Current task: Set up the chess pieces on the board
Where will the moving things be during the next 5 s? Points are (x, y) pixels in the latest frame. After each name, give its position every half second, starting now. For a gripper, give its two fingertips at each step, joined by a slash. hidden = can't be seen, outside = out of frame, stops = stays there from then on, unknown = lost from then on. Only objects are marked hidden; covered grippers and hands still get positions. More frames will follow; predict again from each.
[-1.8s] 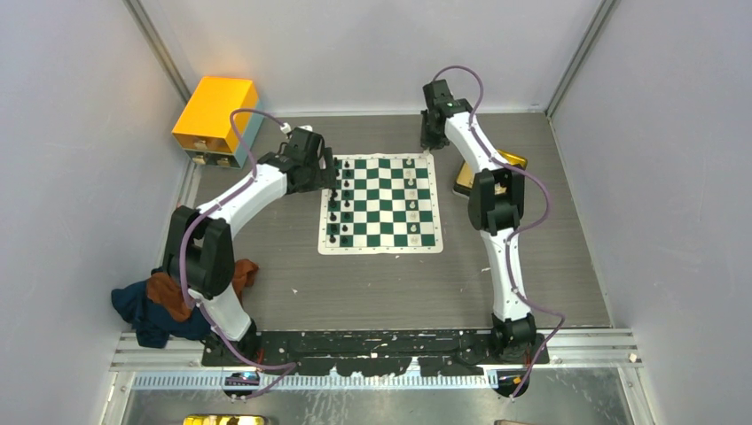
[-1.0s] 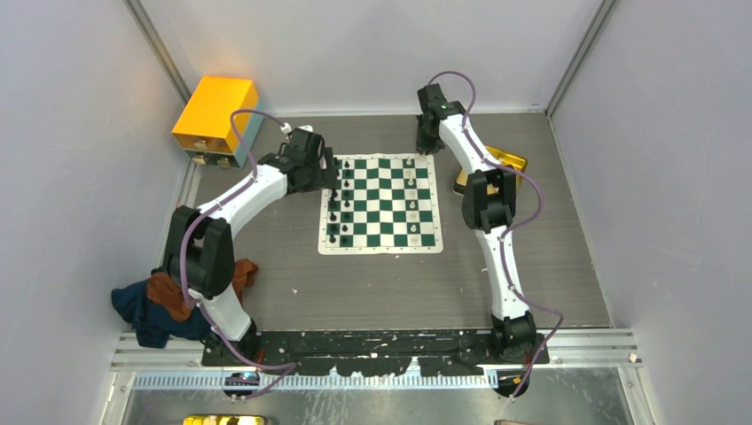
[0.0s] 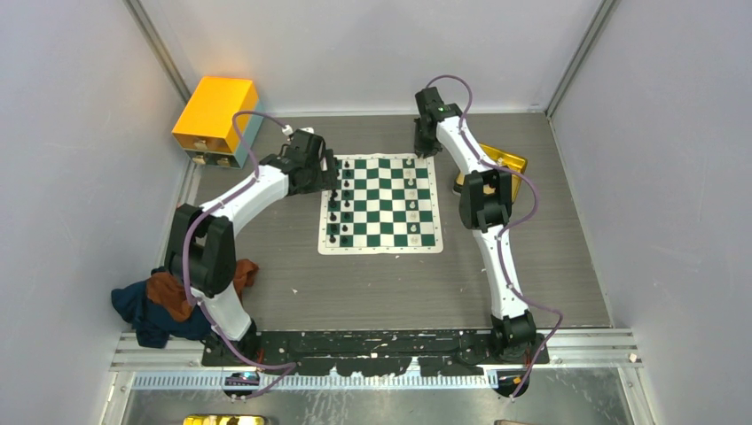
robot's right gripper: (419, 157)/(421, 157) (419, 157)/(421, 157) (419, 158)/(422, 158) (418, 160)/(423, 160) (421, 158)/(428, 159) (459, 152)/(467, 154) (468, 170)/(477, 172) (471, 175)/(480, 178) stops

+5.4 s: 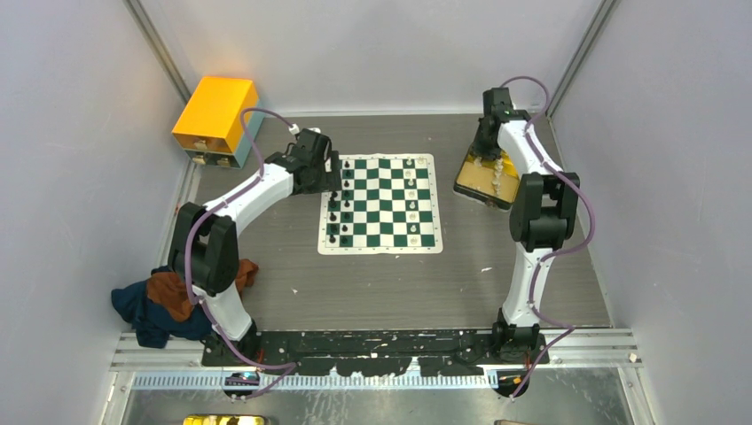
white chess piece: (478, 161) (451, 146) (429, 162) (423, 169) stops
robot's right gripper: (475, 159)/(480, 161) (451, 141)/(456, 142) (426, 161)/(431, 162) (421, 166)/(426, 167) (419, 167)/(424, 168) (419, 169)/(423, 169) (417, 168)/(425, 169) (427, 148)/(437, 149) (492, 146)/(503, 149) (494, 157)/(504, 161) (494, 158)/(504, 162)

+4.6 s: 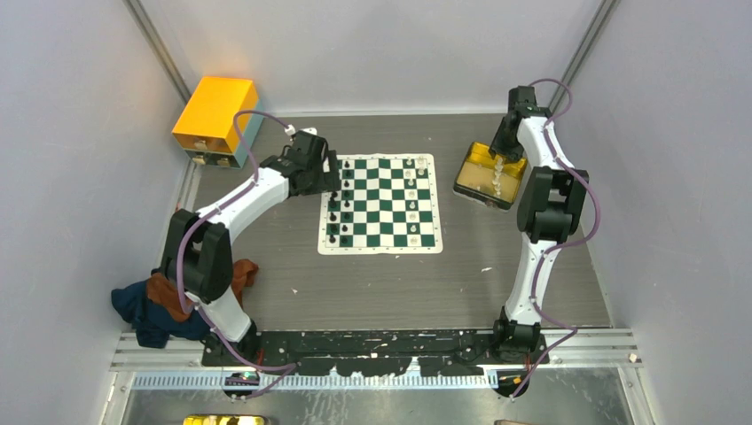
white chess piece: (499, 163) (499, 163) (499, 163) (499, 163) (499, 163) (498, 162) (496, 157) (477, 147) (435, 158) (423, 186) (421, 186)
robot's right gripper: (494, 158)/(504, 162) (495, 156)/(504, 160) (496, 156)/(505, 160) (495, 157)/(503, 161) (497, 158)/(502, 160) (498, 159)/(500, 160) (496, 153)/(499, 154) (475, 137)/(479, 138) (432, 156)/(435, 156) (421, 182)/(424, 182) (418, 183)/(421, 183)

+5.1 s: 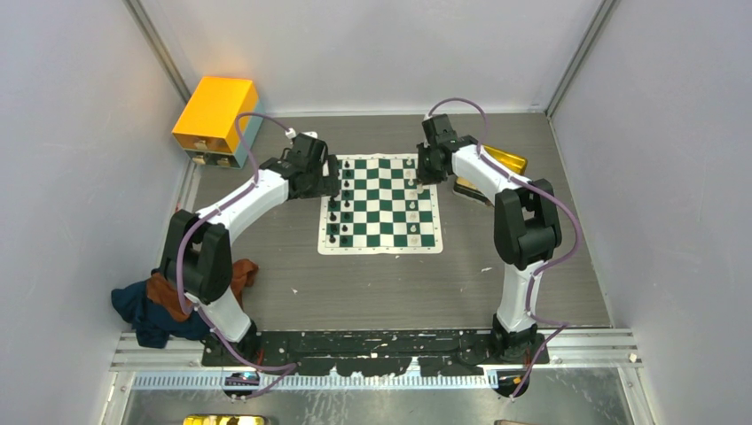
robot's right gripper: (418, 182)/(422, 183) (422, 186)/(425, 187) (423, 187)/(426, 187) (423, 186)/(426, 187) (422, 186)/(427, 187) (422, 182)/(428, 182) (442, 151)/(450, 152) (494, 148)/(504, 151) (499, 159)/(508, 163) (497, 169)/(506, 173) (498, 167)/(506, 171)

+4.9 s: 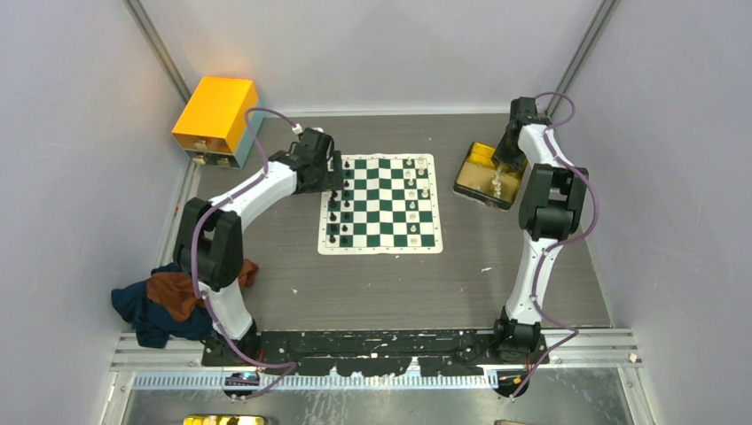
white chess piece: (498, 173) (498, 173) (498, 170) (475, 173) (445, 179) (434, 188) (428, 197) (426, 201) stops
robot's right gripper: (498, 167)/(507, 171) (500, 168)/(502, 169) (499, 166)/(502, 168) (479, 145)/(482, 146) (442, 169)/(445, 170) (425, 193)/(429, 193) stops

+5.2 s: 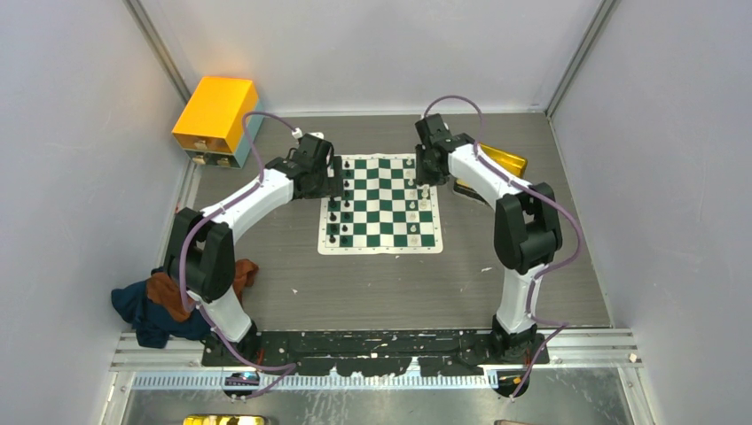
white chess piece: hidden (496, 182) (496, 182) (496, 182) (496, 182) (496, 182) (496, 182) (495, 181) (495, 180) (483, 159) (452, 146)
robot's right gripper: (423, 183)/(431, 184) (478, 157)/(487, 160) (492, 169)/(502, 174) (494, 173)/(504, 178) (496, 172)/(504, 176) (495, 173)/(502, 177) (495, 175)/(500, 177) (497, 176)/(499, 176) (497, 176)/(499, 177) (490, 152)/(492, 153) (448, 136)/(450, 137)

